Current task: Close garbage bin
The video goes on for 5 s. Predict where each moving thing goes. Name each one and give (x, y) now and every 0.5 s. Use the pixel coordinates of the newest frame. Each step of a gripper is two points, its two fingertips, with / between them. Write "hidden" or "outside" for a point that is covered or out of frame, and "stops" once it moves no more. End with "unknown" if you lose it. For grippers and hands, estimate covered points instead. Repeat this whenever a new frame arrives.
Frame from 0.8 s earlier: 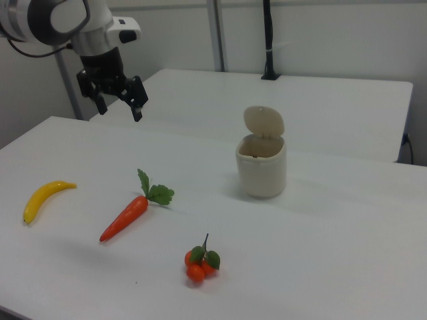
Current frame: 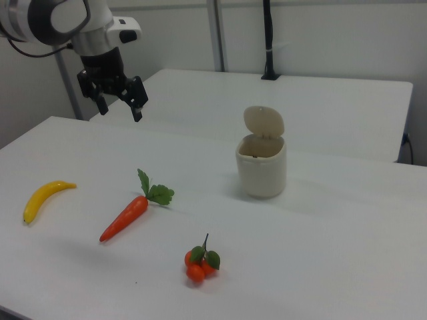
cream garbage bin lid: (264, 122) (264, 122) (264, 122) (264, 122) (264, 122) (264, 122) (264, 122) (264, 122) (263, 123) (263, 127) (262, 135)
gripper: (139, 119)/(107, 113) (133, 119)/(120, 117) (127, 117)/(126, 117) (149, 109)/(149, 109) (189, 89)/(189, 89) (219, 74)/(219, 74) (245, 80)/(245, 80) (262, 97)/(262, 97) (266, 103)/(266, 103) (264, 118)/(264, 118) (258, 135)/(258, 135)

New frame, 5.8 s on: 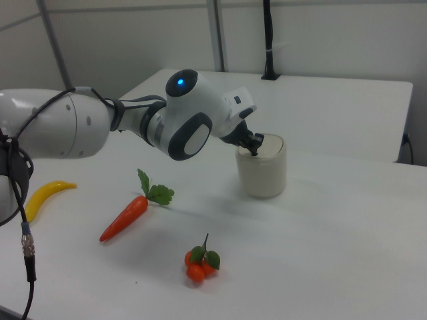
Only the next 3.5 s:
gripper: (256, 149)/(255, 149) (256, 150)/(256, 150) (243, 147)/(242, 147) (211, 141)/(197, 138) (178, 138)/(145, 128) (134, 121)/(101, 109) (132, 110)/(102, 100) (148, 121)/(117, 119)

